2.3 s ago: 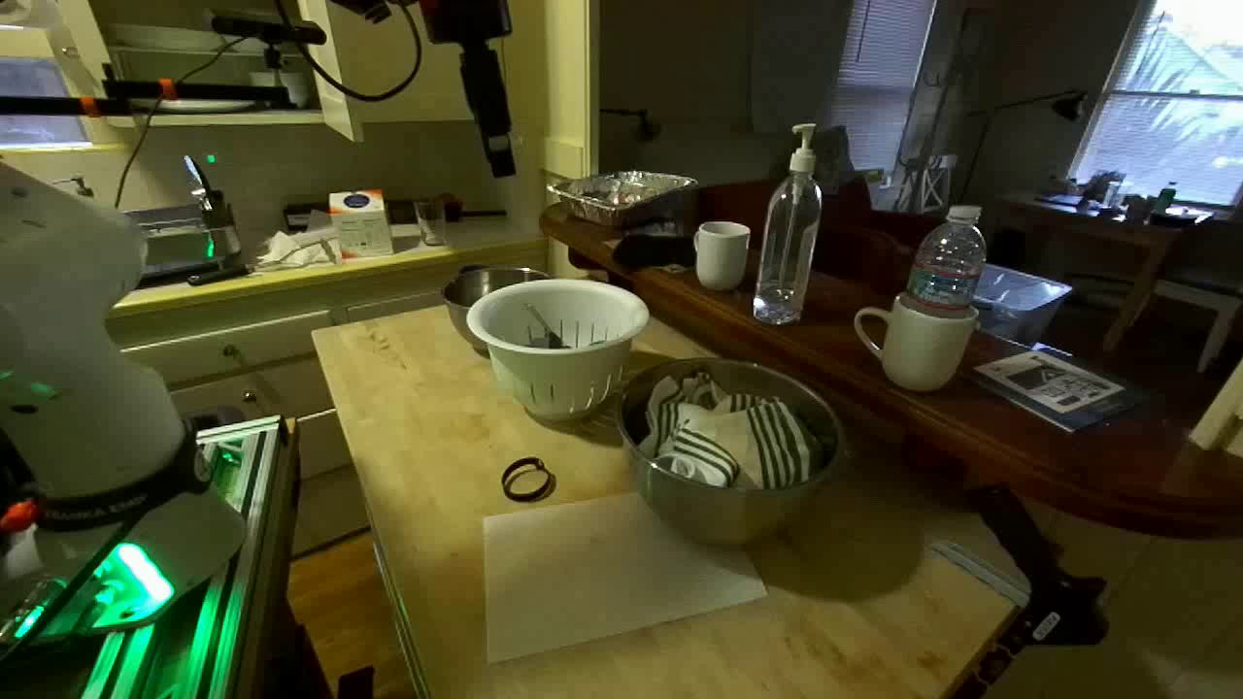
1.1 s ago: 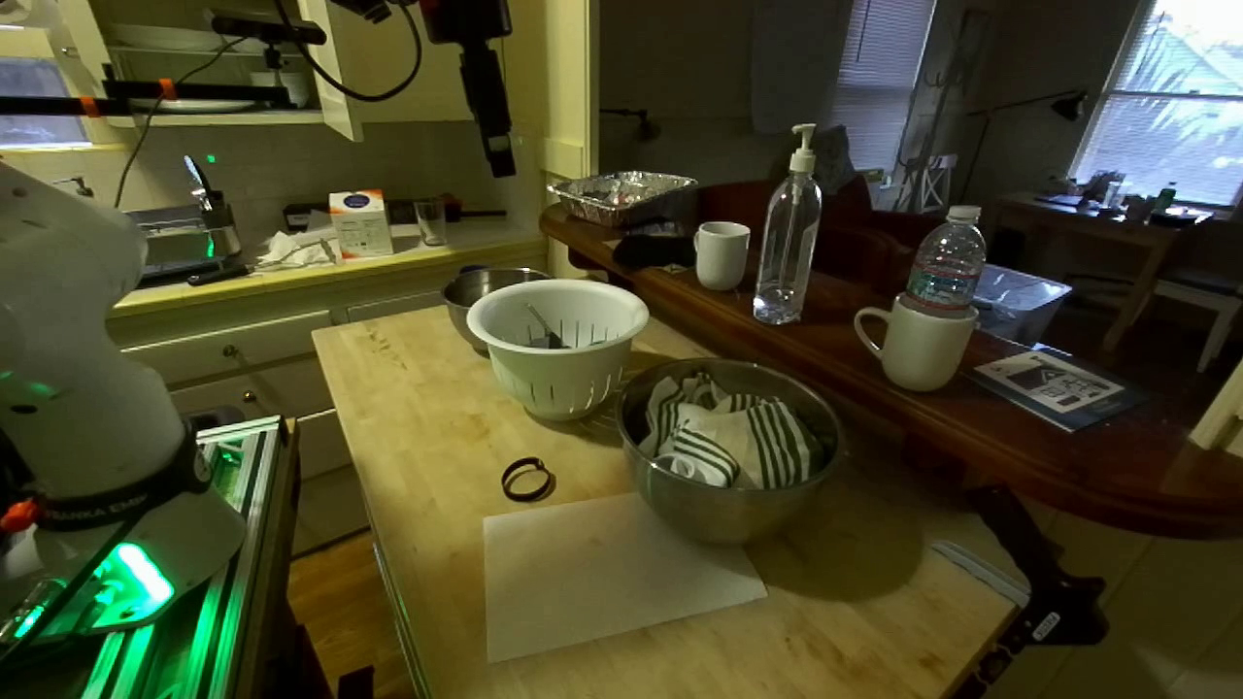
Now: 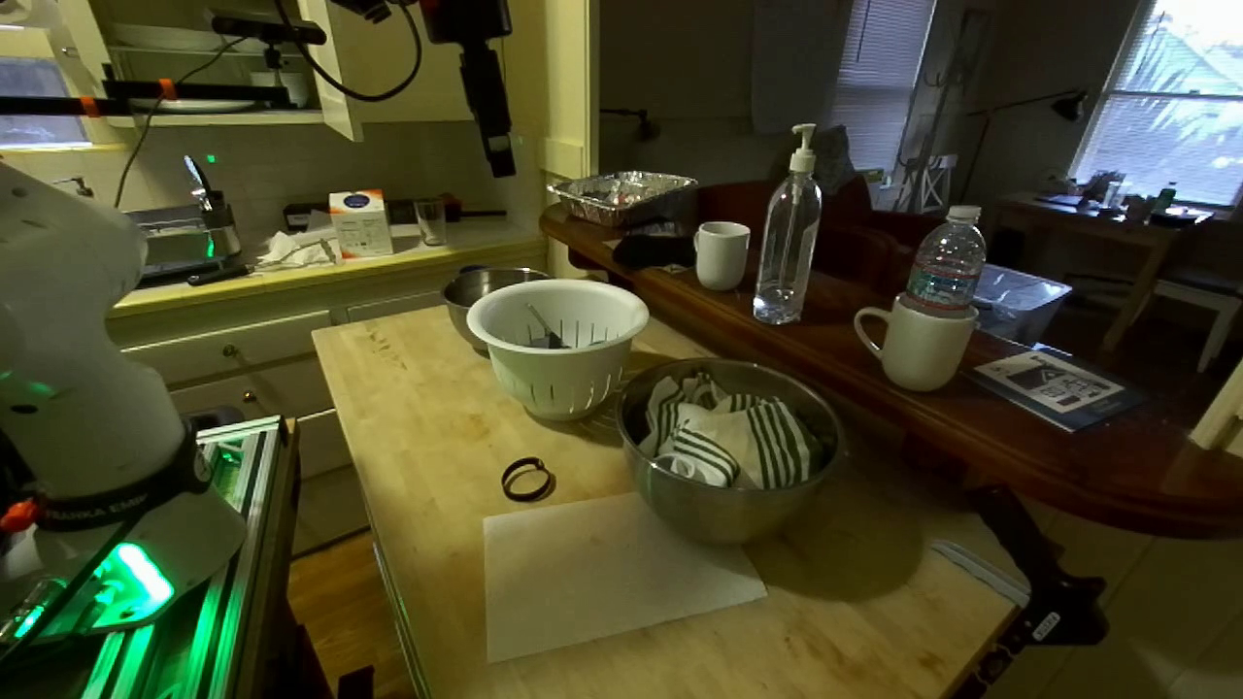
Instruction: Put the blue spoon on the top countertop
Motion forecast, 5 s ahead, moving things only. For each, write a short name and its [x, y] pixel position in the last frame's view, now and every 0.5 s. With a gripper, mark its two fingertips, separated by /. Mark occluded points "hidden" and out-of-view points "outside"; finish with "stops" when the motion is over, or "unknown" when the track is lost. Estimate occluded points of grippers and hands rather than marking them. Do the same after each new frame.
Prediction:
gripper: [506, 177]/[498, 163] [506, 177]/[498, 163] [506, 177]/[498, 163] [531, 142]/[501, 139] [543, 133]/[501, 132] [536, 143]/[491, 140] [510, 176]/[466, 172] [515, 203]/[473, 199] [512, 206]/[470, 201] [487, 225]/[446, 219] [481, 258]/[439, 251]

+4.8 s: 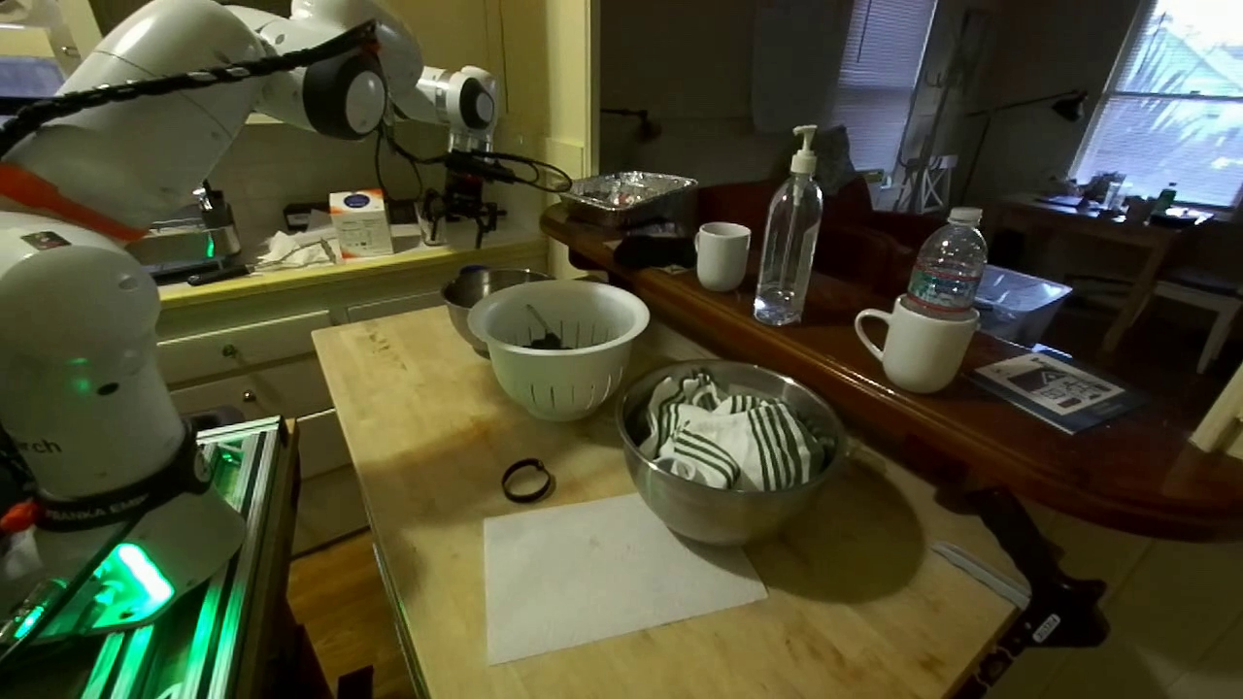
gripper: [478, 247]/[437, 240] [483, 261]/[441, 254] [490, 269]/[447, 265] [502, 278]/[458, 277] [520, 285]/[477, 287] [520, 286]/[478, 289] [518, 289]/[476, 292] [521, 289]/[480, 291] [524, 278]/[484, 282] stops

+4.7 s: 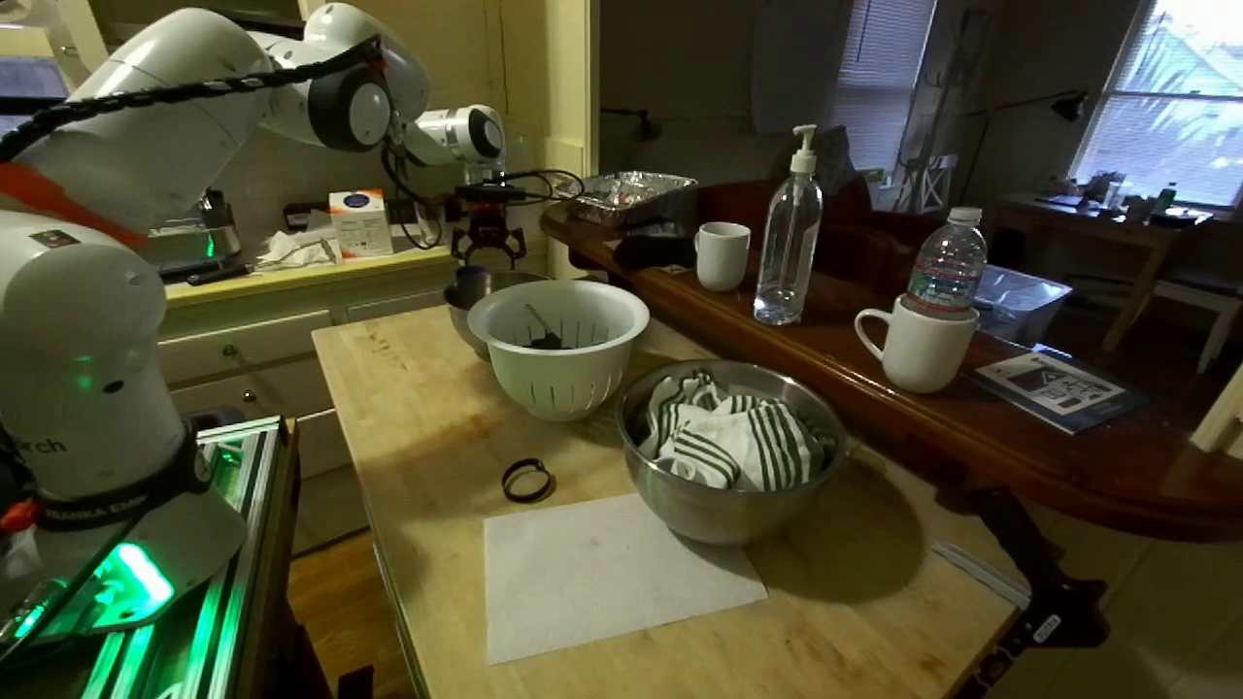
gripper: [513, 275]/[472, 277] [521, 281]/[480, 283] [528, 285]/[487, 288] [530, 284]/[489, 288] [522, 291]/[481, 294] [516, 293]/[489, 296] [501, 295]/[498, 295] [498, 292]/[476, 292] [492, 280]/[452, 278] [476, 280]/[439, 274] [480, 281]/[444, 276]

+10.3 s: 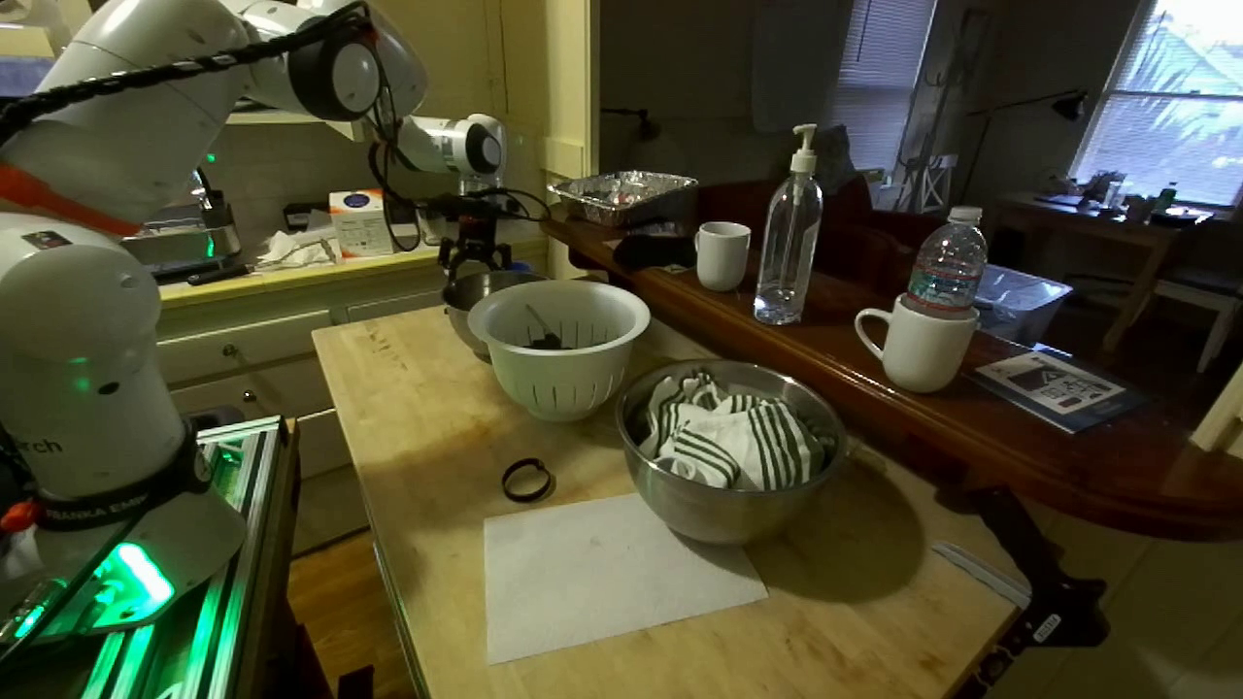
blue spoon with black grip: [489, 299] [489, 299] [489, 299] [489, 299] [489, 299] [479, 294] [468, 288] [457, 283] [443, 276] [431, 263] [422, 247]
gripper: [494, 291]/[455, 287] [493, 297]/[455, 292] [489, 300]/[454, 295] [482, 305]/[456, 301] [479, 288]/[453, 284] [471, 265]/[444, 262] [464, 260]/[438, 257] [438, 255]/[414, 253] [422, 252]/[399, 251] [415, 227]/[393, 227] [408, 206]/[385, 207]

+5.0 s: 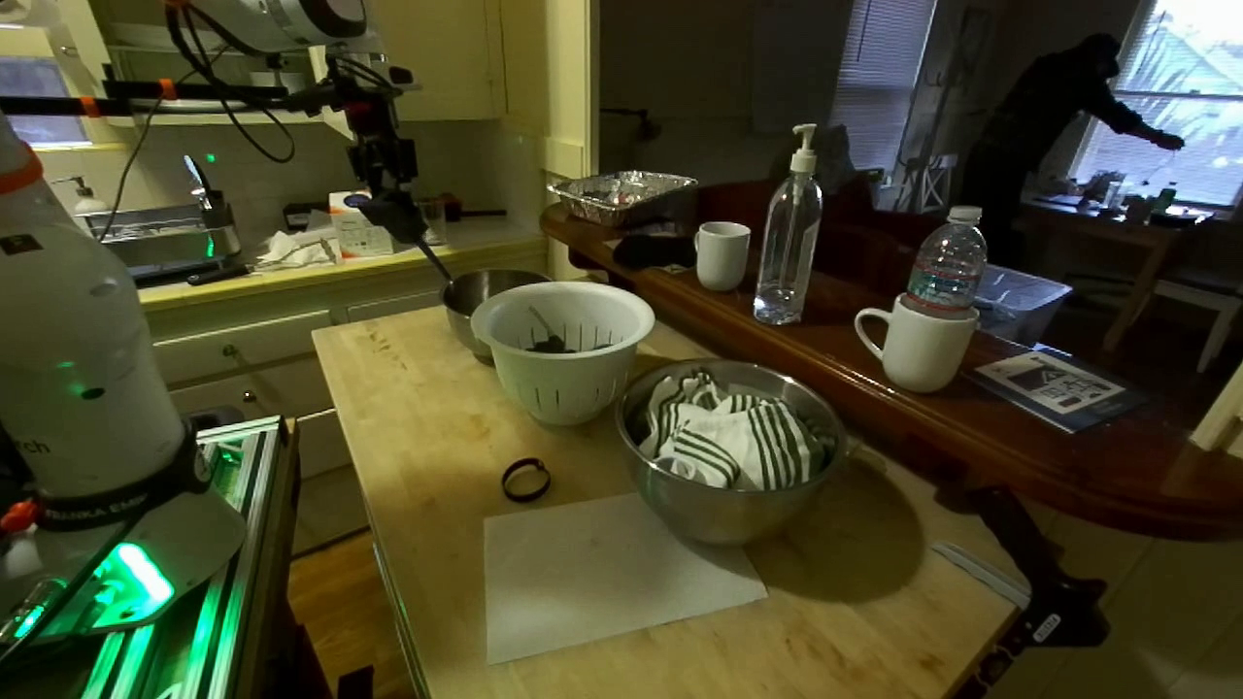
blue spoon with black grip: [422, 247] [419, 227] [427, 208] [440, 201] [464, 190] [457, 192] [449, 201] [450, 215] [472, 190] [505, 153] [524, 140]
gripper: [408, 206]/[385, 207] [400, 183]/[377, 187] [409, 161]/[386, 171] [425, 156]/[398, 168] [451, 145]/[421, 160] [447, 142]/[418, 162] [425, 155]/[397, 177] [431, 177]/[402, 198] [449, 155]/[421, 177] [484, 94]/[458, 122] [500, 96]/[472, 122]

